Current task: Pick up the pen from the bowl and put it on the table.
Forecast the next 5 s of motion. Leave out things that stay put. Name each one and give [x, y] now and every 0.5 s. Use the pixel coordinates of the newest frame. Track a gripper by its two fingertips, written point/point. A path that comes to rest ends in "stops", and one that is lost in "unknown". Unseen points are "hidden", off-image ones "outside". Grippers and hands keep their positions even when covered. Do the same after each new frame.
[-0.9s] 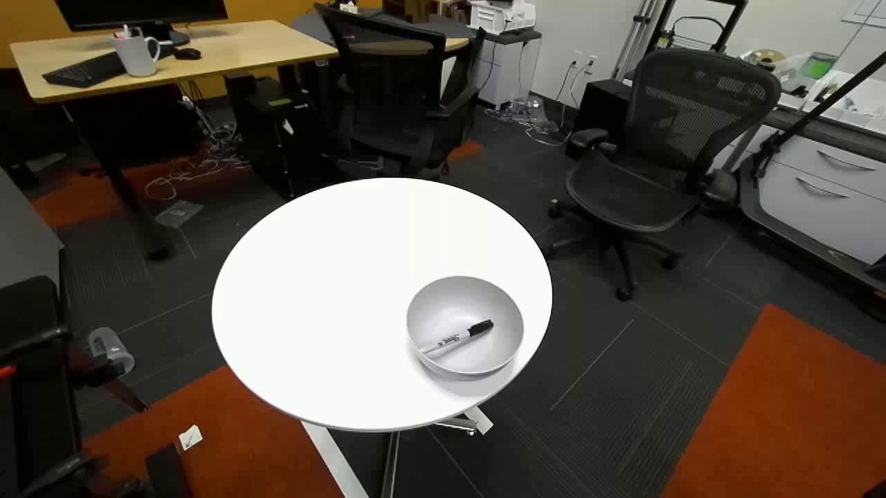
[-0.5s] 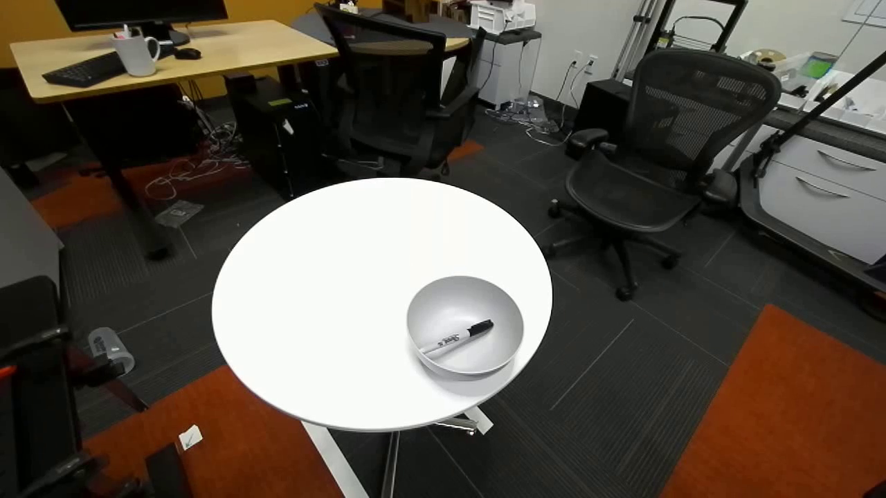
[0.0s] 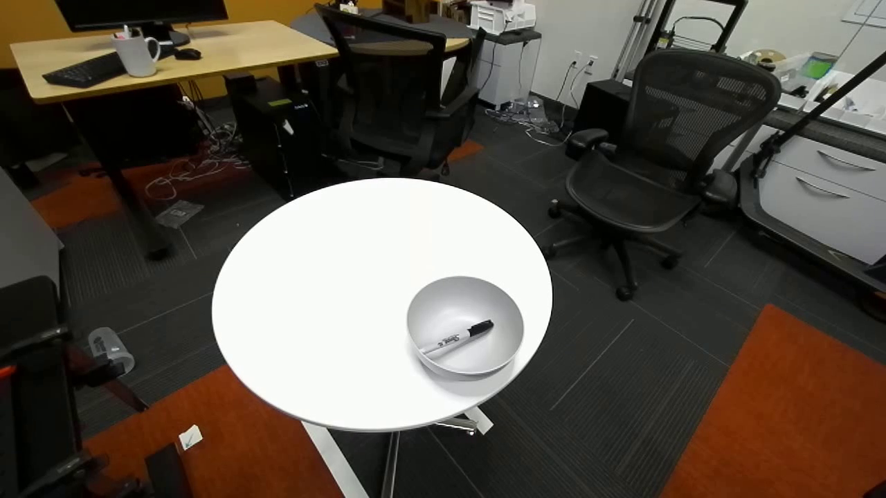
gripper: outside outside [324, 116]/[298, 95] [392, 196]/[363, 164] [410, 217]/[380, 183] [421, 218]/[389, 185] [440, 256]/[403, 223] [457, 285]/[416, 252] [466, 316]/[426, 282] [481, 334]/[442, 298] [495, 342]/[458, 305]

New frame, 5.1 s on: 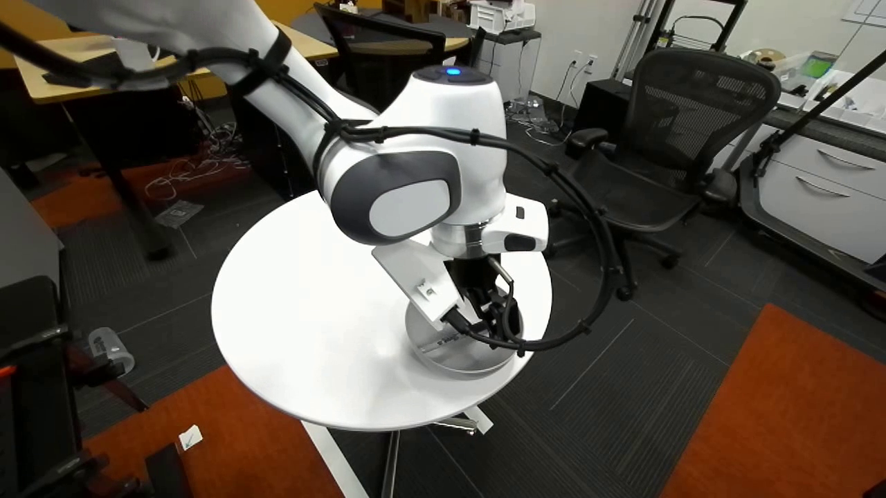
gray marker pen with black cap: [457, 338] [457, 338] [457, 338] [460, 341] [446, 299] [428, 247] [409, 194] [377, 199] [341, 214] [318, 232] [314, 249]
gripper: [496, 342]/[459, 306] [506, 347]/[469, 312] [499, 351]/[468, 320] [489, 341]/[478, 331] [490, 331]/[484, 325] [489, 264]/[482, 260] [443, 184]/[436, 183] [374, 164]/[368, 163] [343, 192]/[337, 190] [340, 229]/[335, 226] [348, 235]/[334, 226]

